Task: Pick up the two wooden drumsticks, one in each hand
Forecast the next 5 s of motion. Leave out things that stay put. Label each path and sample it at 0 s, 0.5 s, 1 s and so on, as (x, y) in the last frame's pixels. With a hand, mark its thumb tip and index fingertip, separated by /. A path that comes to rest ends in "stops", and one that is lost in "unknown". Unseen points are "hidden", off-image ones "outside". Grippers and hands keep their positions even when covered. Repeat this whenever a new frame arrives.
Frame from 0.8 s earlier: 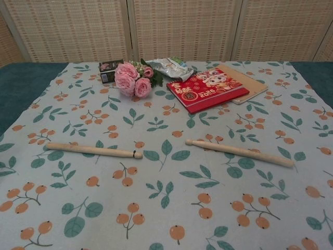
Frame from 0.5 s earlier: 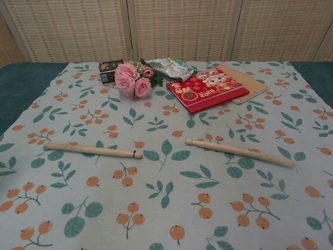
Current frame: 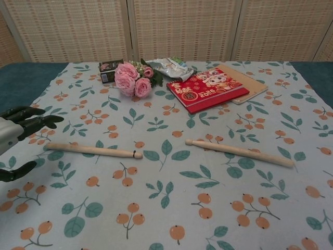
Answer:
wooden drumstick with black ring: (94, 151) (95, 150) (95, 149) (93, 150) (91, 147) (91, 140) (84, 136) (77, 133) (75, 133) (73, 132) (71, 132)
left robot hand: (36, 163)/(63, 119) (54, 160)/(77, 129) (66, 159)/(84, 138) (69, 158)/(80, 145) (71, 152)/(75, 144) (70, 145)/(74, 137) (64, 141)/(69, 133) (57, 138)/(62, 129) (55, 138)/(60, 129) (53, 138)/(58, 129) (51, 137)/(56, 128)
right robot hand: outside outside outside outside outside outside (295, 153)/(280, 133) (262, 159)/(253, 144) (256, 164)/(250, 152) (254, 166)/(249, 156) (256, 166)/(252, 157)

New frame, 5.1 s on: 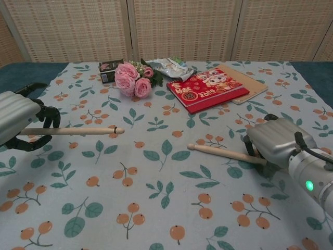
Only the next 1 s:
wooden drumstick with black ring: (70, 131) (74, 98) (113, 91)
plain wooden drumstick: (241, 157) (221, 127) (176, 109)
left robot hand: (51, 136)/(56, 128) (55, 109)/(58, 99) (89, 105)/(92, 95)
right robot hand: (257, 166)/(252, 157) (239, 140)/(235, 130) (196, 126)/(193, 115)

